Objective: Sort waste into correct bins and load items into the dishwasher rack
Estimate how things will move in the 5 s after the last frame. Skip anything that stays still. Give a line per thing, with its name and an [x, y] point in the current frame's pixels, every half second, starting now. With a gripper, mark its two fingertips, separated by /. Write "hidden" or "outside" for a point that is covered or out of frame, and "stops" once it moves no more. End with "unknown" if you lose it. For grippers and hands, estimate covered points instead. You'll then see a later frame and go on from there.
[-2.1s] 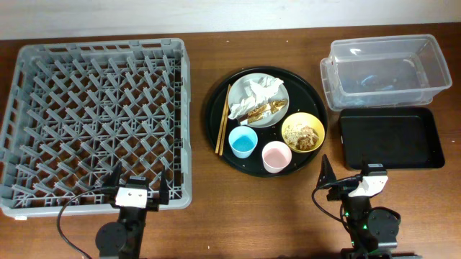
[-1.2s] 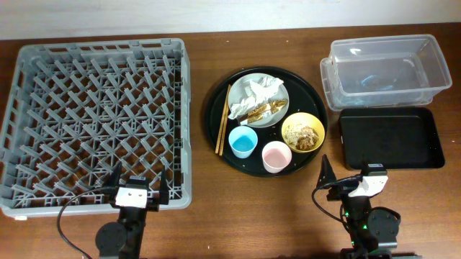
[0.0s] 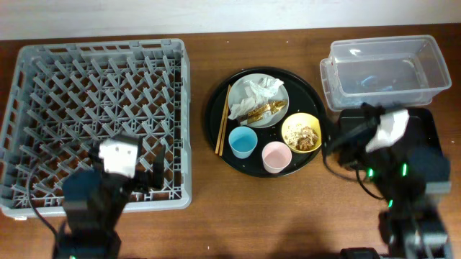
crumpled white napkin: [256, 96] [256, 96] [256, 96] [264, 97] [309, 71] [367, 58] [373, 66] [375, 68] [375, 68] hidden hidden
gold wrapper: [264, 112] [264, 112] [264, 112] [274, 110] [321, 86] [378, 76] [389, 83] [393, 85] [393, 85] hidden hidden
yellow bowl: [303, 132] [303, 132] [303, 132] [303, 132] [303, 132] [303, 132] [303, 132] [303, 132] [304, 132] [353, 110] [370, 110]
food scraps: [302, 137] [302, 137] [302, 137] [302, 137] [302, 137] [302, 137] [302, 137] [302, 136] [303, 136] [353, 115] [373, 127]
robot's left gripper: [120, 136]/[162, 147] [136, 109]/[170, 114] stops
robot's right gripper: [322, 116]/[360, 106] [261, 67]/[290, 63] [252, 96]/[276, 108] [262, 108]/[263, 108] [320, 66]/[320, 66] [382, 37]/[397, 51] [324, 81]/[348, 88] [276, 127]/[294, 125] [285, 135]/[286, 135] [316, 97]/[316, 97] [374, 102]/[374, 102]

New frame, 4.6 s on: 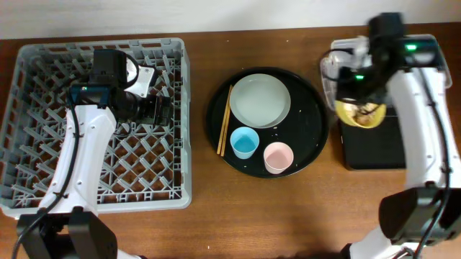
yellow bowl: [360, 107] [371, 111] [384, 114] [401, 117] [401, 120] [388, 112] [344, 115] [304, 128] stops
food scraps: [361, 112] [375, 129] [388, 144] [392, 146] stops
robot's left gripper: [138, 109]/[171, 114] [138, 109]/[171, 114] [138, 109]/[171, 114] [138, 109]/[171, 114] [138, 109]/[171, 114] [138, 109]/[171, 114] [138, 109]/[171, 114] [137, 109]/[170, 114] [137, 109]/[170, 114] [145, 102]/[177, 107] [213, 108]/[240, 120]
robot's right gripper: [336, 98]/[337, 98] [373, 108]/[373, 108] [393, 112]/[393, 112] [414, 117]/[414, 117] [408, 113]/[408, 114] [401, 110]/[401, 110] [308, 95]/[308, 95] [295, 127]/[295, 127] [280, 131]/[299, 128] [279, 110]/[306, 107] [279, 111]/[306, 108]

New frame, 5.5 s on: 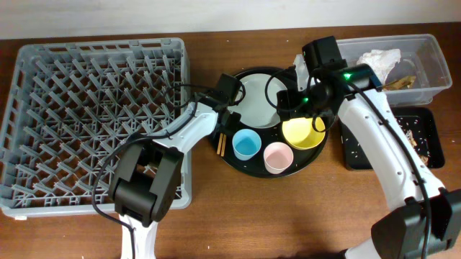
wooden chopsticks: [225, 121] [223, 114] [209, 105] [178, 92] [173, 99] [174, 106] stops
blue cup: [246, 144] [244, 143] [242, 142] [242, 142] [242, 142] [242, 142] [242, 142] [242, 142] [242, 142] [235, 134] [240, 102]
robot's left gripper: [218, 120]/[231, 126] [225, 121]/[228, 122] [217, 105]/[220, 106] [162, 86]/[165, 85] [156, 97]/[179, 97] [168, 92]/[191, 93] [217, 124]/[232, 127] [223, 126]/[235, 128] [198, 108]/[210, 109] [197, 107]/[208, 107] [216, 82]/[215, 78]
robot's right gripper: [278, 111]/[307, 108] [278, 111]/[307, 108] [278, 111]/[307, 108] [278, 111]/[307, 108] [278, 111]/[307, 108] [277, 111]/[308, 107] [276, 109]/[307, 105] [276, 109]/[307, 105] [245, 130]/[260, 127] [249, 135]/[249, 135] [258, 84]/[258, 84]

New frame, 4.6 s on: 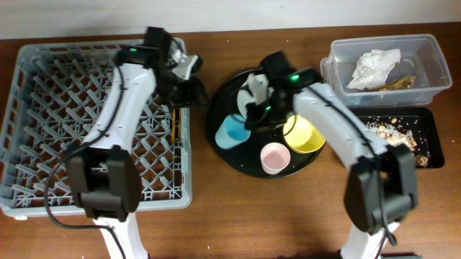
blue cup: [233, 132] [242, 94] [238, 82] [229, 80] [220, 77] [175, 109] [153, 144] [164, 163] [165, 166] stops
robot's left gripper: [200, 102]/[210, 102] [232, 87]/[229, 83] [236, 87]/[233, 84] [236, 87]/[234, 85] [230, 85]/[229, 84] [157, 111]/[175, 113] [141, 174]/[162, 173] [153, 169]/[174, 170] [149, 162]/[180, 164] [183, 102]/[214, 107] [184, 100]/[215, 104]
robot's right gripper: [247, 126]/[247, 126] [257, 83]/[257, 83] [251, 69]/[251, 69] [242, 69]/[243, 69] [235, 74]/[240, 71] [271, 81]/[286, 83] [272, 85]/[289, 87] [270, 86]/[288, 88] [270, 87]/[288, 88] [283, 130]/[300, 130] [288, 151]/[296, 150]

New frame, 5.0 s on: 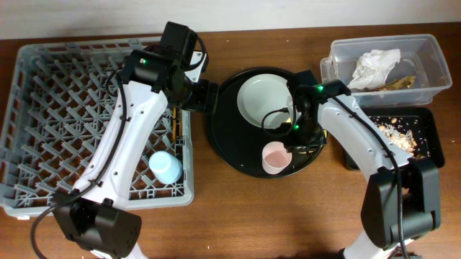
pink cup: [277, 158] [258, 135] [248, 89] [225, 88] [201, 95] [180, 102] [158, 108] [156, 122] [158, 132] [162, 137] [164, 140]
robot's left gripper: [184, 100]/[215, 104] [188, 101]/[222, 105] [222, 89]/[232, 91] [226, 84]/[231, 88] [228, 83]/[232, 88] [229, 85]/[232, 89] [150, 112]/[173, 116] [148, 131]/[170, 134] [149, 134]/[171, 136] [143, 137]/[177, 141] [141, 123]/[172, 124]
robot's right gripper: [288, 151]/[296, 150] [274, 147]/[274, 147] [262, 81]/[262, 81] [232, 85]/[232, 85] [230, 74]/[230, 74] [232, 73]/[233, 66] [263, 91]/[277, 97] [262, 104]/[285, 107] stops

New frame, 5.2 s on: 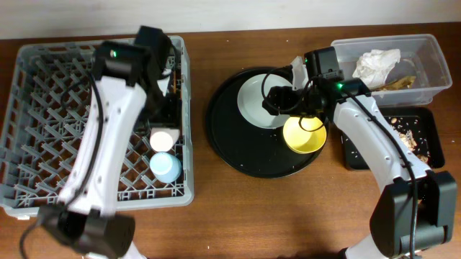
blue cup: [166, 167] [166, 167] [171, 158] [172, 159] [173, 159] [173, 159] [174, 159] [173, 162] [170, 168] stops
pink cup: [164, 140] [163, 138] [170, 125] hidden hidden hidden hidden hidden hidden [169, 131] [169, 128]
robot's left gripper: [146, 124]/[173, 126] [155, 138]/[172, 137] [157, 122]/[174, 121] [163, 112]/[181, 111] [193, 126]/[209, 126] [189, 129]/[204, 129] [187, 139]/[201, 138] [190, 143]/[190, 143] [179, 151]/[194, 151] [186, 110]/[215, 112] [219, 104]/[247, 110]
robot's right gripper: [264, 104]/[286, 107] [264, 105]/[287, 108] [264, 105]/[287, 108] [264, 105]/[287, 108] [265, 106]/[287, 108] [265, 106]/[288, 108] [265, 106]/[288, 108] [265, 106]/[289, 108] [265, 106]/[289, 108] [278, 100]/[301, 104] [320, 124]/[332, 127]

